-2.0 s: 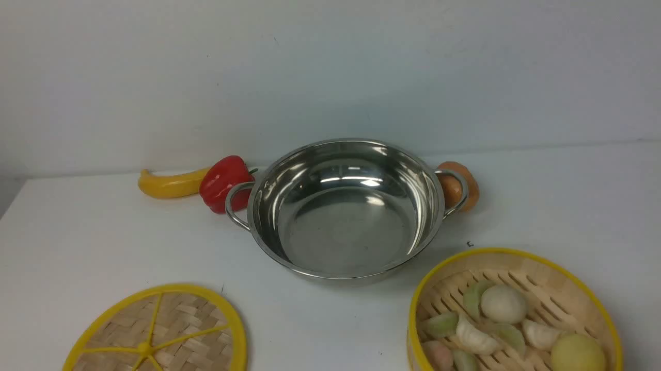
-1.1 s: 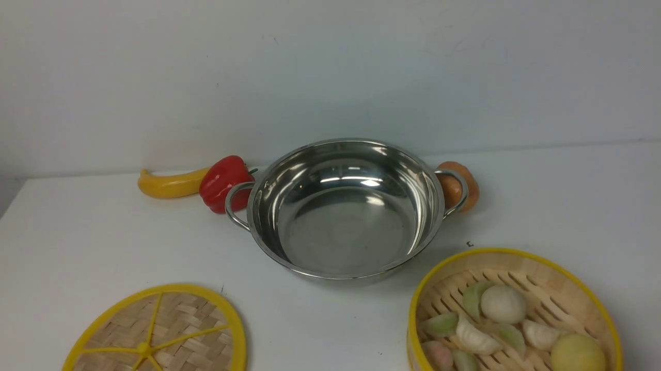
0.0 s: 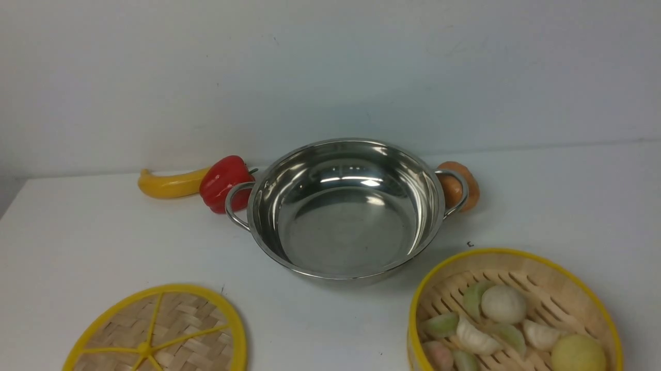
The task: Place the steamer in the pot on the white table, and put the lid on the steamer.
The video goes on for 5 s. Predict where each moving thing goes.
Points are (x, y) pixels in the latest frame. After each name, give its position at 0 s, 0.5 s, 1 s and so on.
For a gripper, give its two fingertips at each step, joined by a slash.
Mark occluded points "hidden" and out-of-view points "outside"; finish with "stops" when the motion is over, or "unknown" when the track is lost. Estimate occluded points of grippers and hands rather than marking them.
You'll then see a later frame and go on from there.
bamboo steamer with dumplings: (514, 334) (514, 334) (514, 334) (514, 334) (521, 332) (529, 331) (529, 331) (529, 331) (532, 331) (529, 291) (431, 162)
robot's left gripper: outside (61, 304)/(89, 299) (72, 330)/(99, 327) (76, 315)/(102, 313) (77, 309)/(103, 307) (78, 304)/(104, 302) (80, 298)/(105, 296) stops
robot's right gripper: outside (627, 294)/(652, 302) (607, 304)/(631, 309) (585, 305)/(609, 309) (594, 312)/(619, 313) (588, 304)/(612, 305) (609, 293)/(634, 291) (609, 306)/(635, 305) (598, 323)/(616, 322) (643, 293)/(648, 293) (491, 130)/(495, 129)

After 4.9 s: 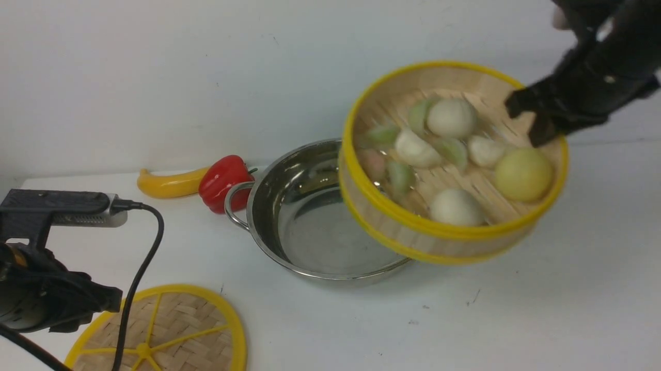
bamboo steamer with dumplings: (453, 162) (340, 161) (344, 194) (345, 209) stops
yellow-rimmed woven lid: (153, 355) (153, 355) (153, 355) (153, 355) (153, 355) (153, 355) (139, 351) (122, 315) (267, 203) (333, 189) (340, 191)
robot's left gripper: (80, 295)/(106, 293) (84, 295)/(109, 292) (84, 294)/(110, 292) (85, 294)/(110, 291) (115, 313)/(139, 310) (136, 322)/(157, 318) (148, 332)/(169, 328) (128, 283)/(140, 282) (280, 136)/(291, 139) (351, 146)/(361, 149) (350, 151)/(359, 154)
robot's right gripper: (536, 143)/(540, 142) (406, 139)/(409, 138) (406, 190)/(410, 189) (395, 191)/(414, 186) (408, 76)/(445, 76) outside outside outside outside outside outside

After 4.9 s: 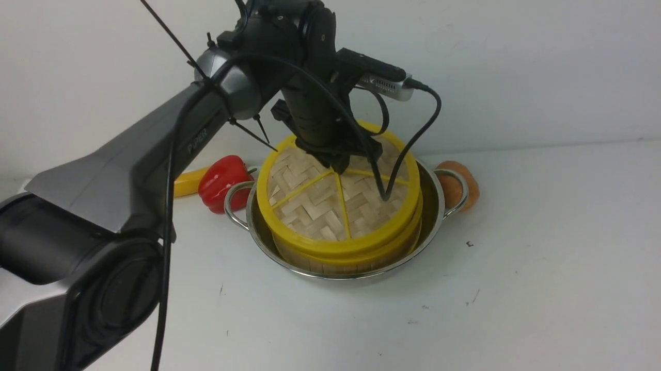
robot's left gripper: (349, 151)/(359, 154) (356, 157)/(365, 160) (362, 159)/(371, 163) (357, 160)/(366, 164) (350, 158)/(359, 162) (345, 152)/(354, 156) (349, 160)/(358, 164) (349, 161)/(357, 165) (348, 158)/(357, 162) (349, 151)/(358, 155) (351, 156)/(360, 160)

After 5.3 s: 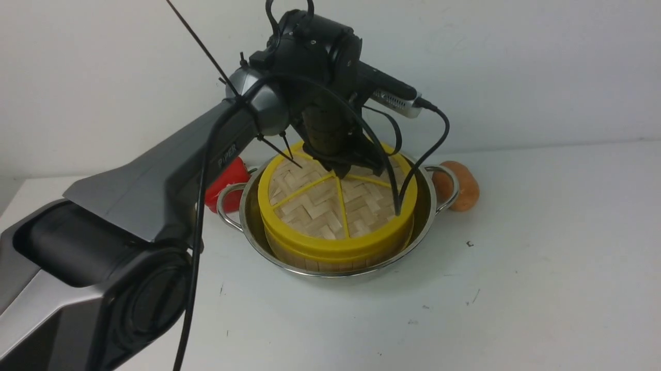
robot's left gripper: (351, 156)/(360, 160) (350, 158)/(359, 163) (346, 157)/(364, 165) (306, 44)/(338, 60) outside (94, 269)/(94, 269) (32, 309)/(34, 309) (1, 348)/(5, 349) outside stops

